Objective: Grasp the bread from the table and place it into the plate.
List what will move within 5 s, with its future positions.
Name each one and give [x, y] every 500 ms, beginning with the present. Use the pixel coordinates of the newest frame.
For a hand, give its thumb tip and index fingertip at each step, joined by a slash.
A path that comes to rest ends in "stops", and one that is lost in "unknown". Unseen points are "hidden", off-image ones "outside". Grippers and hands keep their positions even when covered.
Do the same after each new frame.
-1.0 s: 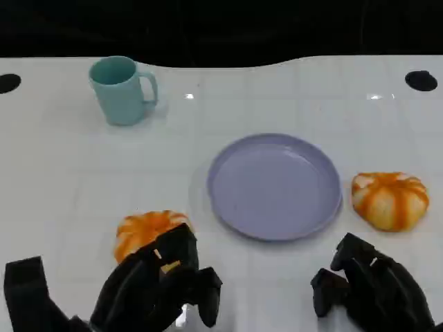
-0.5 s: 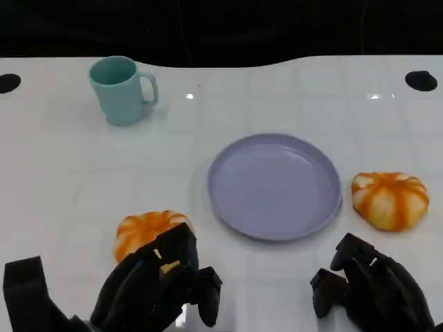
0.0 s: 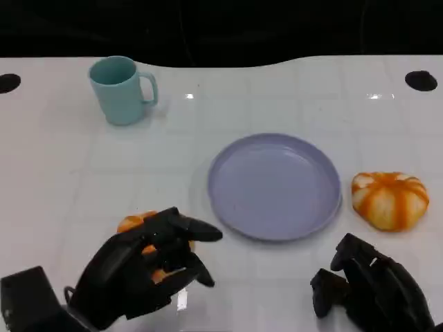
round orange-striped bread: [154, 246] [154, 246] [154, 246] [156, 244] [160, 236] [159, 221] [190, 189] [246, 162] [273, 163] [266, 183] [262, 190]
left robot hand: [212, 285]/[221, 236] [176, 295]/[202, 216] [157, 291]/[186, 215] [152, 289]/[181, 224] [161, 267]/[184, 215] [161, 248]/[179, 208] [192, 215]/[208, 174] [247, 190]/[265, 146] [273, 188]/[294, 145] [262, 201]/[288, 146] [262, 213]/[285, 157]

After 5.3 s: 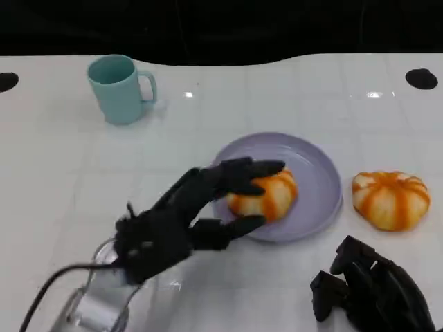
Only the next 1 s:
left robot hand: [264, 220]/[284, 165] [238, 280]/[236, 228] [217, 328]/[198, 278]

